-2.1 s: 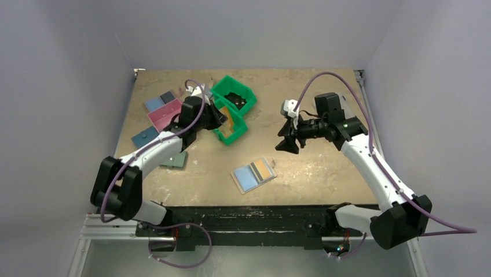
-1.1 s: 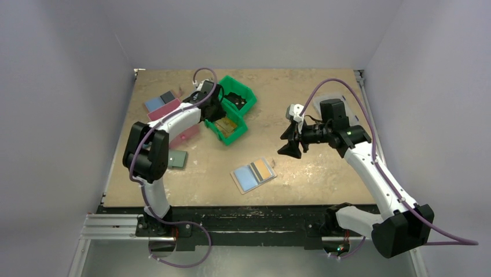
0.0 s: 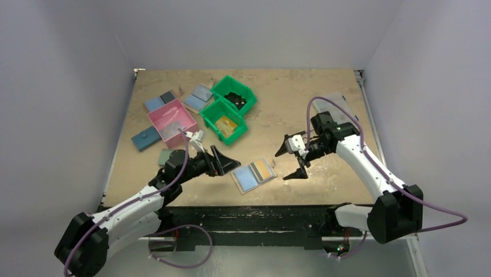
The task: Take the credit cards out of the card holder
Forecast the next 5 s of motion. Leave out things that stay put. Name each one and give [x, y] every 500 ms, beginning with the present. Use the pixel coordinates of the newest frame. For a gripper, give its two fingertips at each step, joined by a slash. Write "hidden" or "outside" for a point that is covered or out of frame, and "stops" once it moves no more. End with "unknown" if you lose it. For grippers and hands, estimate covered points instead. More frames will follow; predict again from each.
robot's left gripper: [229, 163]/[239, 163] [240, 173]/[250, 175] [243, 175]/[252, 177] [243, 175]/[253, 177] [244, 176]/[254, 177] [247, 178]/[255, 177] [250, 174]/[256, 173] [251, 174]/[256, 173] [253, 174]/[255, 174] stops
robot's right gripper: [283, 178]/[275, 156] [280, 173]/[277, 152] [275, 171]/[274, 154] [273, 172]/[273, 158] [271, 171]/[271, 163] [269, 166]/[269, 164] [268, 165]/[268, 165] [266, 165]/[266, 165] [263, 170]/[263, 169] stops

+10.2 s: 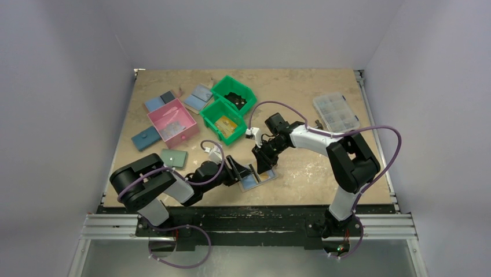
gold card with black stripe: [260, 173] [260, 173] [260, 173] [258, 173] [252, 173] [249, 170] [251, 168] [257, 170] [260, 173] [263, 173] hidden
robot's left gripper: [247, 174]/[253, 171] [250, 176]/[255, 172] [254, 174]/[257, 172] [251, 174]/[252, 173] [245, 177]/[246, 177] [244, 170]/[245, 170] [244, 167]/[244, 167] [254, 174]/[255, 174] [257, 174]/[258, 175] [240, 164]/[255, 172] [246, 173]/[250, 165]
robot's right gripper: [259, 172]/[260, 169] [259, 172]/[260, 169] [259, 171]/[261, 169] [259, 172]/[261, 169] [259, 172]/[261, 168] [263, 172]/[264, 164] [268, 173]/[265, 152] [270, 180]/[265, 159] [267, 173]/[266, 172] [269, 170]/[269, 170] [272, 165]/[272, 165]

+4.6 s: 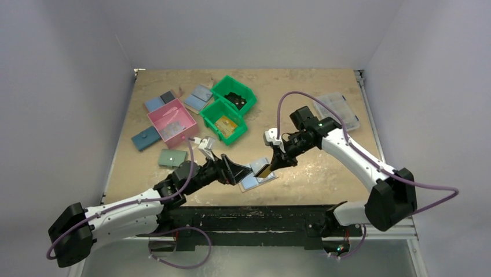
gold card with black stripe: [264, 171] hidden hidden hidden hidden hidden hidden [229, 124] stops
robot's left gripper: [239, 166]/[252, 169] [252, 170]/[256, 160] [260, 173]/[266, 160] [267, 165]/[267, 163] [261, 164]/[261, 163] [240, 148]/[241, 148] [230, 126]/[231, 125] [226, 120]/[227, 120] [223, 121]/[226, 119] [211, 107]/[220, 102] [221, 138]/[233, 136]
robot's right gripper: [270, 169]/[270, 168] [272, 163]/[272, 163] [273, 163]/[273, 163] [273, 166]/[273, 165] [278, 182]/[270, 157] [281, 184]/[272, 160] [281, 184]/[273, 160] [281, 184]/[273, 160] [281, 185]/[273, 161] [281, 185]/[273, 161] [280, 182]/[274, 158]

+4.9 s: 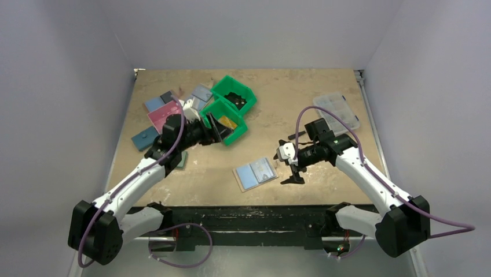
robot's left gripper: [220, 133]/[232, 131] [237, 168]/[249, 171] [238, 169]/[252, 174] [259, 170]/[270, 183] [266, 171]/[272, 180] [267, 175]/[268, 176] [256, 173]/[257, 174] [252, 175]/[253, 175] stops
robot's right gripper: [281, 183]/[274, 159] [280, 171]/[280, 149] [283, 161]/[287, 140] [284, 163]/[287, 141] [285, 162]/[288, 141] [285, 162]/[288, 141] [278, 166]/[280, 149] [265, 169]/[267, 164] [265, 170]/[269, 165] [263, 170]/[267, 166] [261, 170]/[265, 165]

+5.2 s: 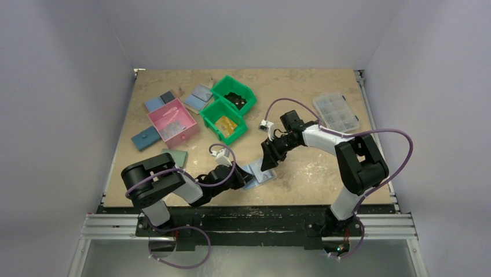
robot's right gripper: [261, 170]/[265, 164] [261, 169]/[265, 165] [260, 175]/[261, 172] [253, 177]/[254, 172] [253, 179]/[254, 174] [255, 173]/[257, 170] [257, 172]/[257, 172] [258, 175]/[259, 174] [255, 182]/[255, 179] [254, 185]/[254, 182] [255, 182]/[254, 178]

